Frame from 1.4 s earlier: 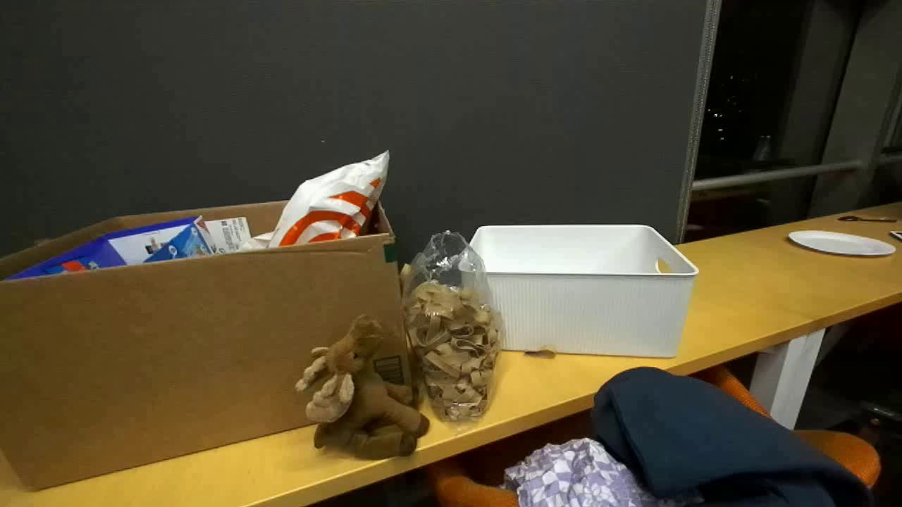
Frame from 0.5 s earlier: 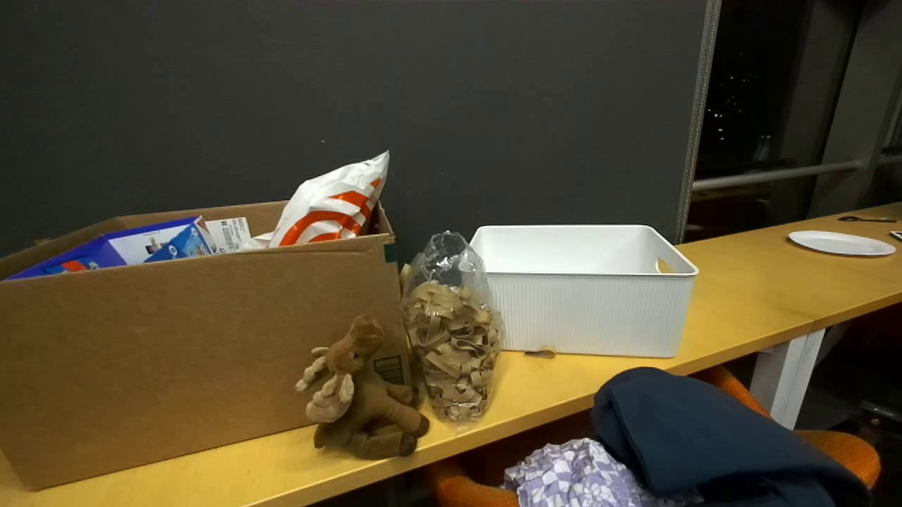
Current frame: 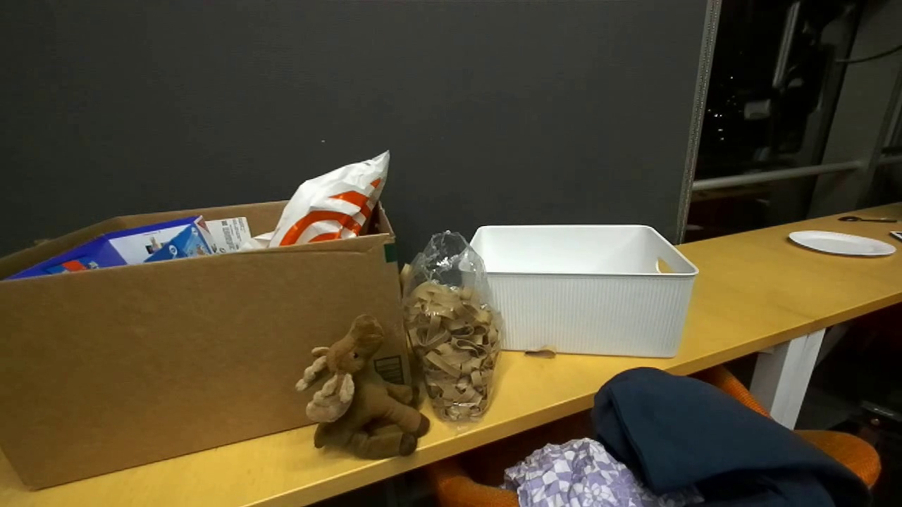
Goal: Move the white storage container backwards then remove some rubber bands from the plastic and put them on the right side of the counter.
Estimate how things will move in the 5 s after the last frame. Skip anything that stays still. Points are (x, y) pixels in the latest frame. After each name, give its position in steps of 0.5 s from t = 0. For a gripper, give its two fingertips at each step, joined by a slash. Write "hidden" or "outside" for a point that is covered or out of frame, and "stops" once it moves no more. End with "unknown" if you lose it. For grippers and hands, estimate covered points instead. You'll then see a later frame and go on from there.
white storage container: (585, 289) (583, 288) (582, 287) (581, 284) (583, 279) (585, 274) stops
gripper: (786, 154)/(757, 150) (685, 247)/(649, 256) (625, 291)/(589, 304) (603, 285)/(568, 296) (618, 276)/(583, 285) (647, 269)/(612, 279) (664, 252)/(629, 266) (625, 201)/(586, 209) (548, 145)/(522, 147) (492, 203)/(490, 204) (440, 224)/(439, 224)

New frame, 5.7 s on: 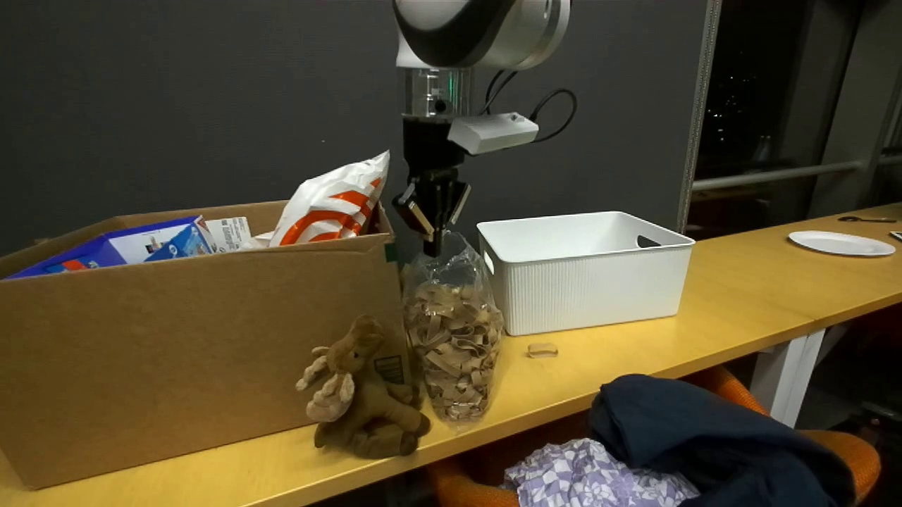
gripper: (434, 252)/(434, 252) (438, 265)/(438, 265) (444, 273)/(444, 273) (460, 283)/(459, 283) (468, 292)/(468, 292) (447, 291)/(447, 292) (463, 289)/(445, 301) (469, 303)/(452, 315) (473, 309)/(448, 329) (461, 316)/(452, 322) (458, 306)/(456, 308)

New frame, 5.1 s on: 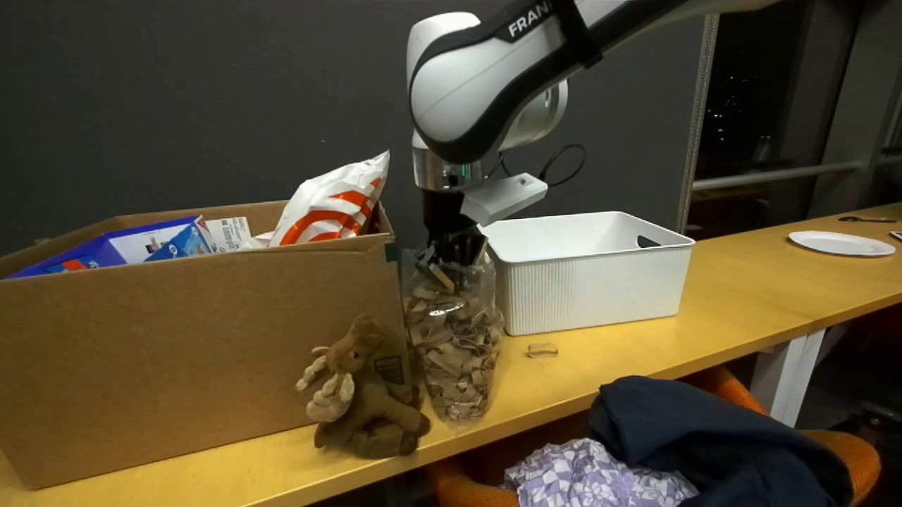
small clump of tan rubber bands: (451, 310) (452, 244) (482, 187) (566, 230) (592, 293) (578, 321) (573, 339) (568, 356) stops
dark blue garment: (703, 448) (703, 448) (703, 448) (703, 448) (703, 448) (701, 447) (696, 443) (690, 439) (670, 441) (644, 445) (630, 444)
gripper: (457, 300)/(455, 302) (453, 232)/(451, 233) (486, 181)/(484, 182) (578, 226)/(576, 226) (601, 298)/(599, 299) (575, 315)/(570, 319) (569, 307)/(547, 321) (565, 254)/(532, 270) (532, 191)/(517, 196) (500, 232)/(500, 232) (458, 235)/(457, 235)

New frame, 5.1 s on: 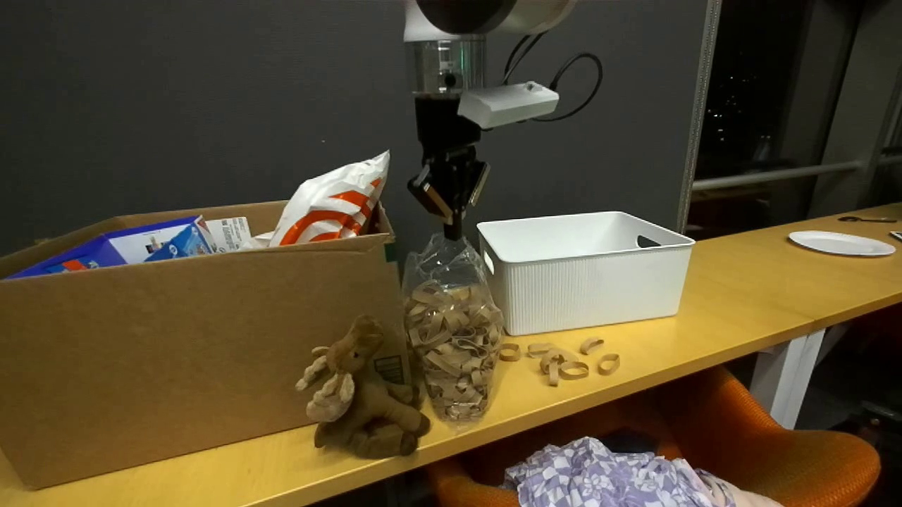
clump of tan rubber bands: (457, 339) (457, 339) (457, 339) (457, 339) (457, 339) (457, 339) (461, 342) (462, 339) (459, 316) (452, 253) (452, 184)
gripper: (455, 236)/(455, 236) (442, 262)/(441, 263) (438, 282)/(438, 283) (440, 299)/(439, 299) (448, 293)/(442, 298) (468, 302)/(445, 324) (483, 309)/(455, 338) (477, 321)/(466, 333) (470, 307)/(468, 308) (455, 244)/(453, 245) (458, 178)/(456, 179)

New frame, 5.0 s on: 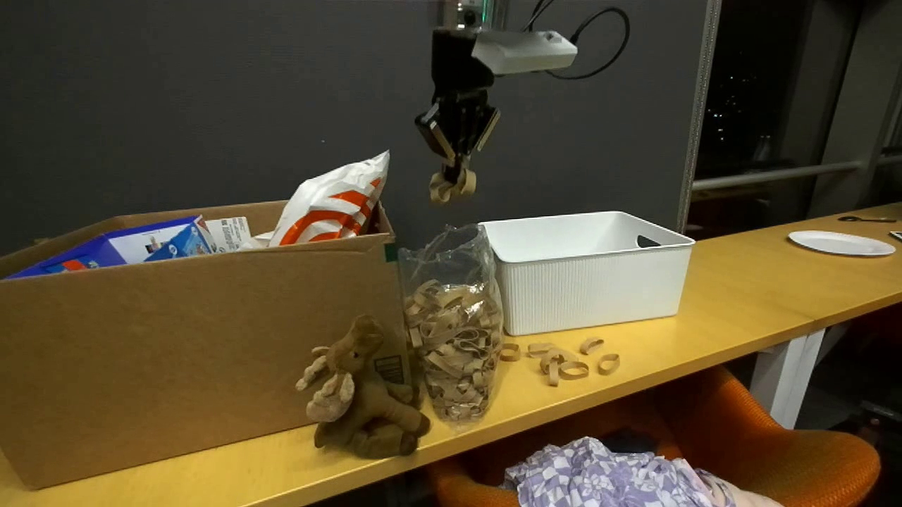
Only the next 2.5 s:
clump of tan rubber bands: (452, 184) (541, 181) (550, 231) (553, 284) (555, 333) (555, 348)
gripper: (458, 178)/(456, 179) (545, 173)/(543, 174) (595, 255)/(593, 256) (583, 322)/(582, 323) (562, 321)/(556, 326) (563, 299)/(540, 318)

